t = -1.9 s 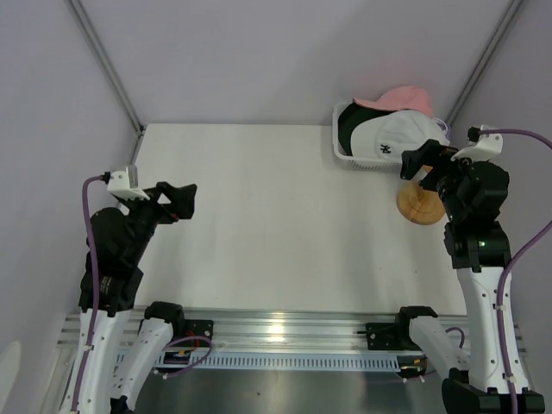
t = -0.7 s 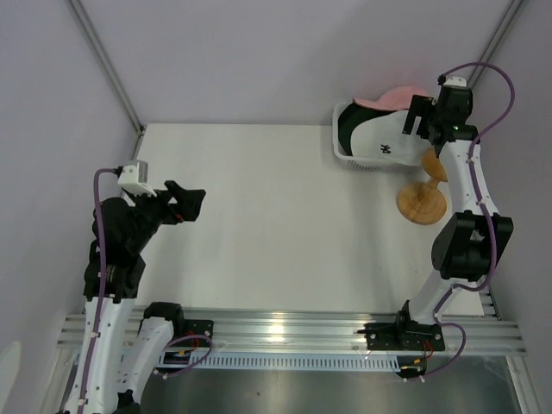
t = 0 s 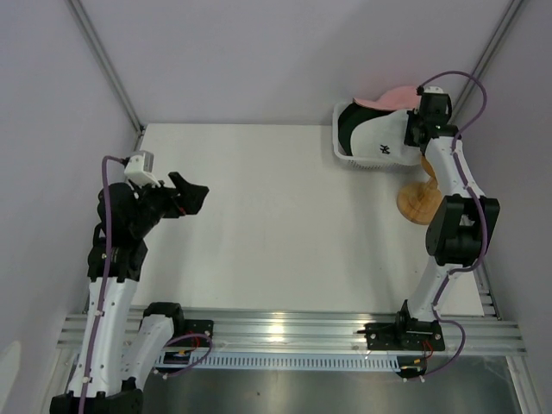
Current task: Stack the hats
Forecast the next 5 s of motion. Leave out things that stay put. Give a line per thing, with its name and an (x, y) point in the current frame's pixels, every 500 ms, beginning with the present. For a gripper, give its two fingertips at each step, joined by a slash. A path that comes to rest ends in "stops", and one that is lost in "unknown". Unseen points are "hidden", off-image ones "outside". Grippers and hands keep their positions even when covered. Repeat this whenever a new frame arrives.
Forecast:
white baseball cap: (399, 137) (409, 96) (432, 135) (437, 155) (440, 161) (442, 161) (443, 165) (436, 177) (430, 185) stops
robot's left gripper: (179, 189)/(206, 187) (184, 192)/(210, 189) (189, 192)/(215, 193) (192, 195)/(218, 197) (191, 195)/(218, 196) (191, 195)/(218, 196) (191, 195)/(218, 196) (191, 195)/(218, 196) (193, 196)/(219, 197) (203, 194)/(227, 199) (205, 192)/(229, 196)
robot's right gripper: (412, 139)/(412, 139) (409, 88)/(409, 88) (440, 107)/(440, 107) (448, 142)/(448, 142) (415, 117)/(415, 117) (420, 92)/(420, 92) (454, 142)/(454, 142) (441, 143)/(448, 143) (428, 152)/(460, 154) (408, 157)/(444, 162) (373, 113)/(405, 113)

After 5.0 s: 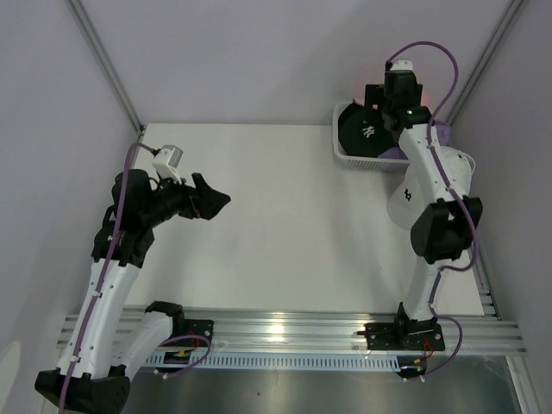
dark green baseball cap: (382, 131) (382, 131) (384, 131) (397, 129) (410, 128) (420, 169) (440, 182) (428, 168) (425, 176) (429, 182) (430, 183)
robot's left gripper: (205, 192)/(229, 197) (206, 193)/(231, 196) (205, 192)/(230, 194) (201, 190)/(227, 194) (198, 191)/(224, 196) (198, 192)/(224, 199) (197, 192)/(224, 199) (197, 192)/(224, 199) (198, 192)/(224, 198) (202, 193)/(228, 197) (277, 192)/(299, 195)
robot's right gripper: (373, 115)/(404, 115) (387, 123)/(409, 124) (393, 118)/(400, 119) (402, 107)/(402, 107) (440, 84)/(440, 84) (439, 141)/(439, 141) (458, 155)/(458, 155) (445, 146)/(445, 146) (439, 166)/(439, 166) (434, 141)/(464, 161) (474, 148)/(496, 168)

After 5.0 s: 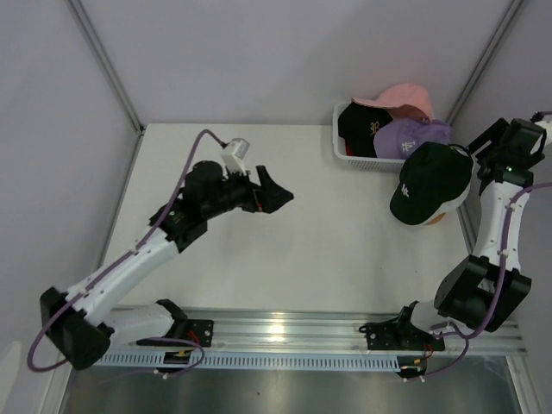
white baseball cap: (430, 185) (430, 185) (429, 186) (415, 186) (398, 183) (388, 182) stops
dark green baseball cap: (430, 183) (429, 183) (427, 184) (414, 184) (396, 182) (387, 180) stops
wooden hat stand: (427, 190) (427, 190) (425, 190) (413, 191) (399, 191) (388, 194) stops
robot's left gripper: (270, 192)/(293, 195) (337, 193)/(357, 191) (377, 139)/(401, 139) (382, 163)/(405, 163) (380, 164)/(405, 166) (355, 164)/(382, 164) (349, 164)/(376, 167) (364, 152)/(392, 159) (361, 158)/(388, 166) (355, 163)/(381, 172) (352, 162)/(377, 171)
robot's right gripper: (477, 146)/(500, 166) (466, 152)/(484, 169) (466, 155)/(480, 170) (450, 156)/(461, 170) (407, 202)/(418, 213) (384, 216)/(398, 226) (392, 232)/(408, 244) (417, 219)/(434, 239) (432, 168)/(453, 190) (429, 175)/(447, 193) (423, 177)/(439, 192)

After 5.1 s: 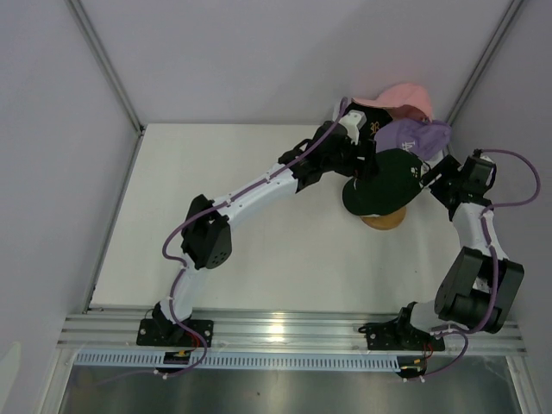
white baseball cap: (386, 183) (381, 185) hidden hidden hidden hidden (329, 222) (328, 222) (321, 223) stops
dark green baseball cap: (385, 182) (381, 184) (363, 184) (336, 198) (317, 216) (314, 222) (331, 218) (330, 218) (320, 220) stops
wooden hat stand: (386, 197) (386, 196) (368, 197) (343, 209) (325, 228) (320, 235) stops
robot's left gripper: (353, 161)/(378, 170) (370, 151)/(395, 161) (365, 158)/(390, 166) (332, 171)/(359, 176) (300, 201)/(328, 203) (296, 204)/(324, 206) (288, 199)/(318, 201) (290, 197)/(321, 200) (289, 194)/(321, 200) stops
robot's right gripper: (421, 177)/(436, 191) (403, 182)/(409, 187) (383, 184)/(389, 188) (354, 195)/(360, 198) (328, 229)/(335, 231) (329, 243)/(349, 248) (356, 221)/(374, 229) (356, 221)/(373, 237) (361, 207)/(377, 226) (357, 224)/(365, 231) (366, 219)/(380, 228)

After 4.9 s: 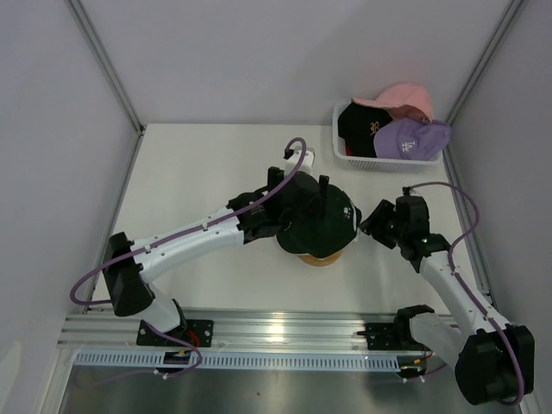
robot's left gripper: (288, 193)/(321, 199) (289, 190)/(321, 199) (289, 190)/(321, 199) (289, 191)/(322, 200) (241, 204)/(273, 204) (235, 215)/(263, 210) (235, 212)/(263, 208) (235, 213)/(264, 211) (231, 207)/(260, 206) (232, 197)/(261, 196) (238, 190)/(266, 189)
robot's right gripper: (360, 225)/(373, 233) (366, 203)/(380, 211) (352, 221)/(363, 226) (348, 226)/(348, 226) (346, 236)/(346, 237) (348, 230)/(363, 237) (368, 207)/(388, 219) (400, 136)/(423, 153) (414, 101)/(422, 123) (402, 97)/(403, 104) (399, 99)/(399, 99)

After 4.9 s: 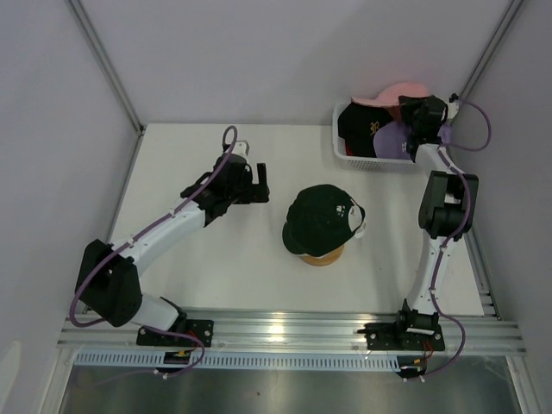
pink baseball cap: (397, 101) (385, 80) (348, 119) (328, 150) (302, 184) (295, 209) (294, 216) stops
robot's left gripper: (239, 191)/(267, 191) (230, 192)/(259, 191) (220, 196)/(248, 193) (216, 203)/(243, 198) (215, 208)/(241, 203) (228, 226)/(250, 216) (243, 228)/(259, 216) (256, 201)/(273, 193) (266, 199)/(282, 195) (270, 200)/(285, 196) (270, 198)/(286, 195)
robot's right gripper: (400, 97)/(400, 97) (381, 70)/(381, 70) (355, 95)/(355, 95) (315, 142)/(315, 142) (288, 191)/(288, 191) (288, 221)/(288, 221) (295, 229)/(310, 226) (323, 217)/(344, 217) (338, 188)/(357, 191) (319, 188)/(337, 188) (322, 189)/(328, 188)

